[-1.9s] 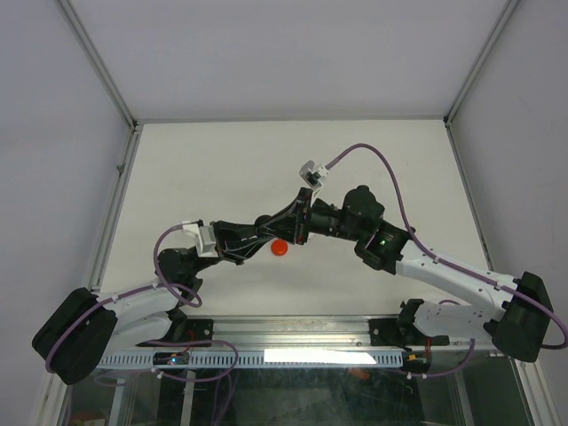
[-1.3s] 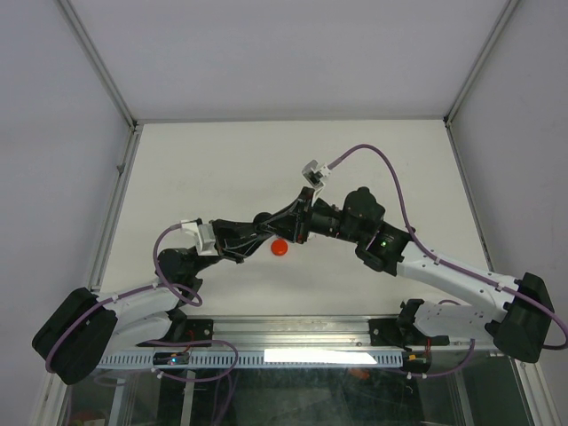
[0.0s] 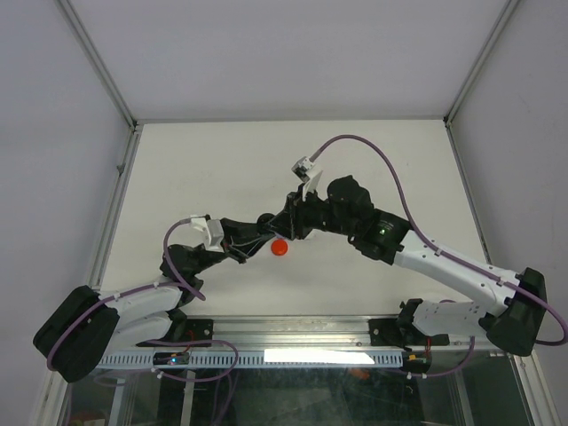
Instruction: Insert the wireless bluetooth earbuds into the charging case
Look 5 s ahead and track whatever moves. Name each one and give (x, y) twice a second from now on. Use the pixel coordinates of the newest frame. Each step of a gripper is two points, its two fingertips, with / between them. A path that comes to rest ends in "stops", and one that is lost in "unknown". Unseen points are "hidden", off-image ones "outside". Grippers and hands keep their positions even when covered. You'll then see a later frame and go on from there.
black charging case: (265, 223) (270, 229) (274, 237) hidden hidden (263, 229) (257, 226) (258, 227) (259, 228) stops
robot's left gripper: (272, 226)/(274, 232) (276, 232)/(278, 239) (280, 243)/(281, 250) (282, 247)/(282, 254) (280, 243)/(280, 250) (267, 232)/(270, 237) (261, 230)/(265, 235) (261, 230)/(265, 235) (263, 232)/(266, 237) stops
robot's right gripper: (266, 224)/(271, 220) (267, 231)/(271, 226) (268, 241)/(270, 236) (264, 248)/(267, 237) (267, 240)/(274, 224) (306, 212)/(325, 200) (367, 206)/(389, 207) (399, 211)/(417, 222) (404, 221)/(416, 233) (403, 215)/(412, 224) (394, 213)/(403, 218)

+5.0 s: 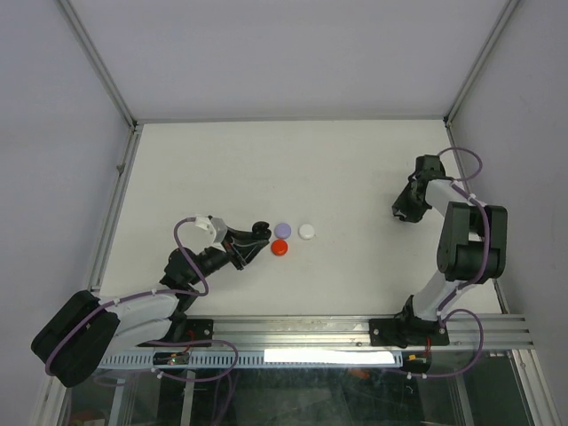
black earbud: hidden hidden hidden (382, 210) (382, 210) (382, 210) (382, 211) (382, 212) (380, 214) (374, 215) (362, 211)
robot's right gripper: (395, 213)/(404, 218) (390, 212)/(397, 215) (372, 212)/(381, 214) (368, 205)/(380, 205) (377, 200)/(390, 201) (380, 205)/(393, 206) (381, 209)/(392, 211) (383, 210)/(391, 212) (382, 209)/(389, 211) (384, 209)/(387, 209) (363, 205)/(366, 206)

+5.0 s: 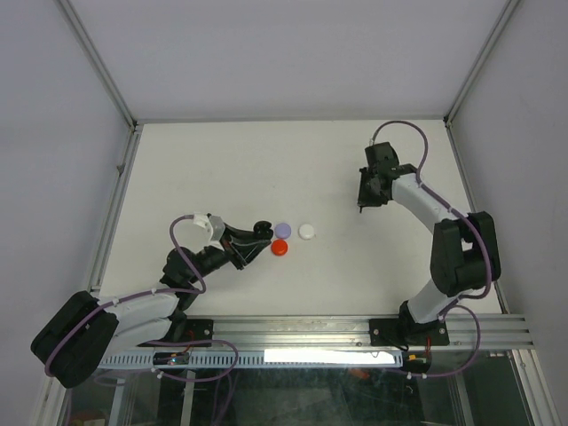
black charging case: (263, 230) (262, 224) (262, 219) (261, 218) (260, 217) (260, 217) (259, 217) (259, 218) (262, 224) (265, 224) (269, 229)
black earbud: (360, 209) (322, 204) (291, 209) (270, 215) hidden hidden hidden hidden hidden hidden hidden
robot's left gripper: (267, 235)/(270, 239) (266, 227)/(269, 232) (266, 221)/(270, 226) (267, 221)/(270, 227) (267, 221)/(270, 227) (267, 221)/(270, 227) (267, 220)/(269, 226) (266, 221)/(269, 227) (268, 228)/(271, 233) (273, 229)/(275, 234) (275, 231)/(277, 235)
robot's right gripper: (360, 203)/(364, 204) (319, 192)/(323, 191) (287, 202)/(290, 200) (267, 210)/(269, 208) (263, 210)/(266, 208) (260, 214)/(263, 211) (259, 216)/(264, 211) (260, 222)/(272, 211) (267, 212)/(283, 195) (261, 233)/(268, 219) (270, 229)/(277, 215)

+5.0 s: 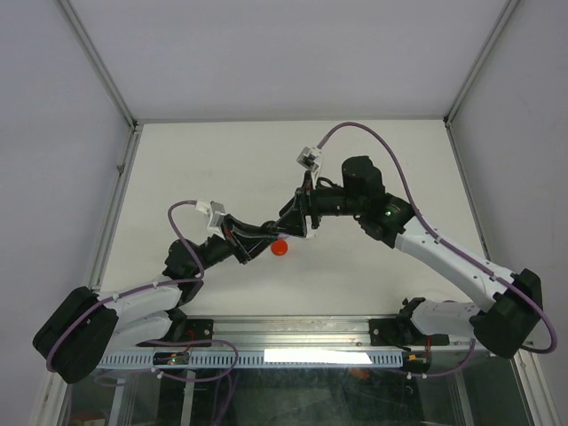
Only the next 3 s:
black charging case: (270, 229) (267, 244) (265, 251) (272, 245) stops
red charging case: (280, 248) (280, 248) (282, 247) (294, 245) stops
robot's left gripper: (275, 231)/(277, 235) (268, 254)/(271, 254) (268, 255)/(272, 253) (274, 251)/(291, 241) (234, 242)/(259, 230) (168, 225)/(193, 214) (160, 228)/(189, 220)
robot's right gripper: (271, 227)/(279, 213) (319, 212)/(341, 201) (344, 212)/(369, 205) (354, 214)/(382, 207) (372, 214)/(405, 209) (388, 215)/(425, 214) (388, 214)/(424, 214)

